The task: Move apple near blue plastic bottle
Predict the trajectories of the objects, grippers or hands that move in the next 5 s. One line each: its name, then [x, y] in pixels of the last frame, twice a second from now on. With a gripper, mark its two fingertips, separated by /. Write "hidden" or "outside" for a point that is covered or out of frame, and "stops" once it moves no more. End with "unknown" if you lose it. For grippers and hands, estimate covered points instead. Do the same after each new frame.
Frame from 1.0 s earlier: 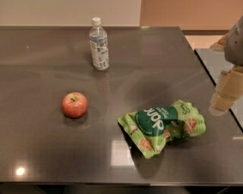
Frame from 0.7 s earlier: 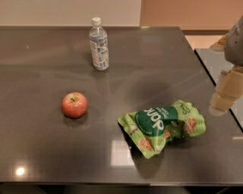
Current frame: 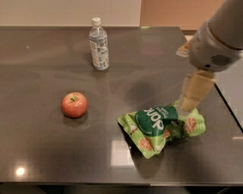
red apple: [74, 105] [74, 105] [74, 105] [74, 105] [74, 105] [74, 105] [74, 104] [77, 96] [85, 78] [96, 59] [107, 49]
robot gripper: [183, 113]/[177, 53] [139, 117]/[132, 62] [111, 120]/[104, 67] [94, 121]/[88, 71] [85, 122]/[80, 74] [80, 122]/[78, 80] [75, 115]/[73, 93] [78, 107]/[76, 85] [85, 89]/[84, 67] [96, 70]/[96, 49] [107, 58]/[107, 41]

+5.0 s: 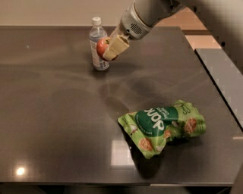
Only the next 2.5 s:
red apple: [107, 49] [114, 52] [118, 57] [119, 61] [118, 64] [118, 65]
robot gripper: [107, 58]/[107, 41] [113, 61]/[114, 44] [117, 64]/[118, 49] [117, 68]/[118, 54] [117, 70]/[118, 56] [116, 71]/[117, 58]

